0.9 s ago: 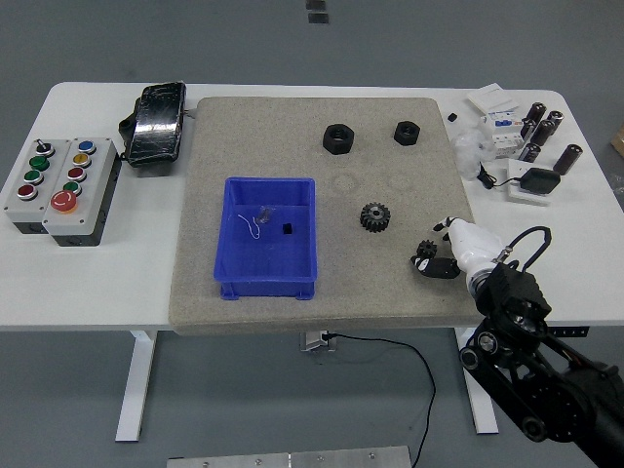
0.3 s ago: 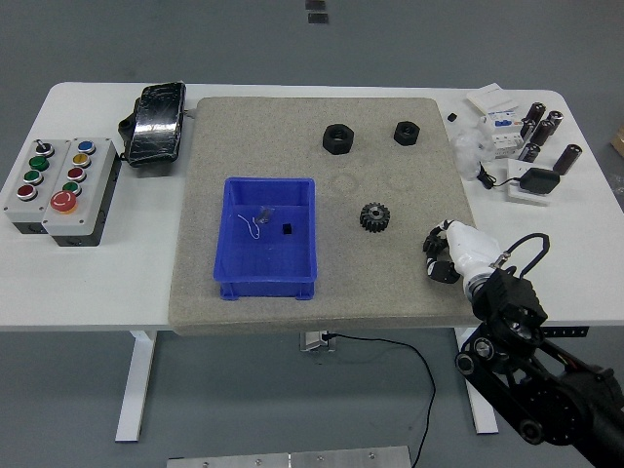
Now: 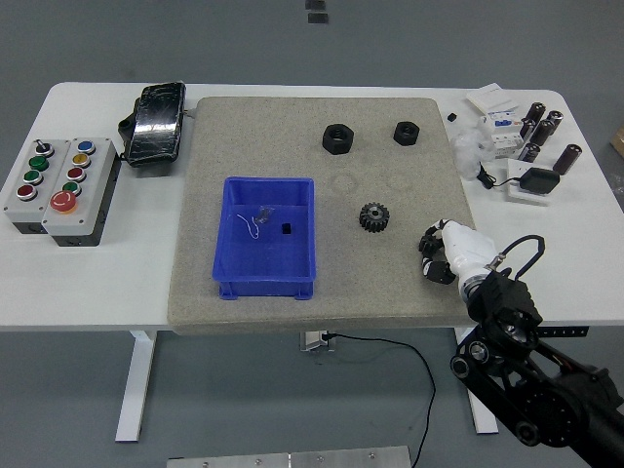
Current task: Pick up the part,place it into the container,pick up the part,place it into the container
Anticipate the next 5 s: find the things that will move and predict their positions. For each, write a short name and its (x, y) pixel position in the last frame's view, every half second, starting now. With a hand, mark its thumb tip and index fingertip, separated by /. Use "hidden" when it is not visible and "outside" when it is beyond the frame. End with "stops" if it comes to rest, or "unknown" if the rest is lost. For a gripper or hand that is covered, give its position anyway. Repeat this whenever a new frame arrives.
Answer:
small black gear: (429, 245) (413, 221) (323, 178) (272, 214) (265, 259) (280, 283) stops
large black gear: (374, 216) (374, 216) hidden (374, 216) (374, 216) hidden (374, 217) (373, 218) (372, 209) (333, 196) (284, 214)
white and black robot hand: (425, 255)/(425, 235) (410, 233)/(410, 211) (323, 193)/(319, 167) (275, 223)/(267, 195) (271, 233)/(268, 201) (314, 211)/(316, 175) (351, 229)/(360, 192) (358, 229)/(368, 200) (361, 220)/(372, 195) (324, 212)/(331, 180) (279, 232)/(279, 194)

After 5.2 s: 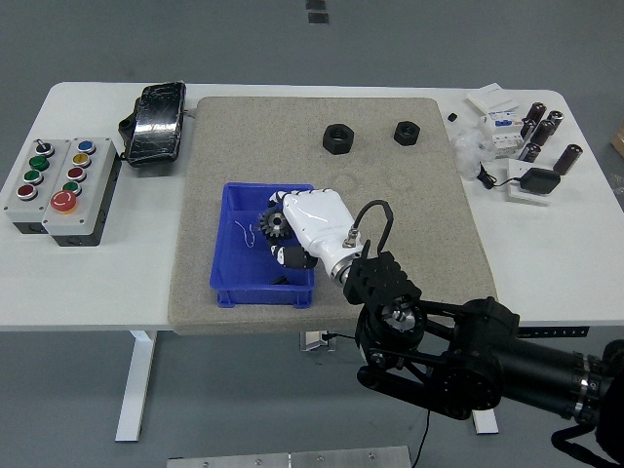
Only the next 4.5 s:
large black gear: (275, 224) (274, 226) (275, 239) (248, 253) (240, 256) stops
white and black robot hand: (272, 243)/(270, 204) (270, 244)/(268, 206) (268, 248)/(267, 209) (277, 230)/(283, 188) (355, 188)/(375, 155) (454, 158)/(474, 136) (532, 134)/(551, 118) (563, 123)/(593, 110) (570, 125)/(599, 112) (574, 123)/(603, 111)

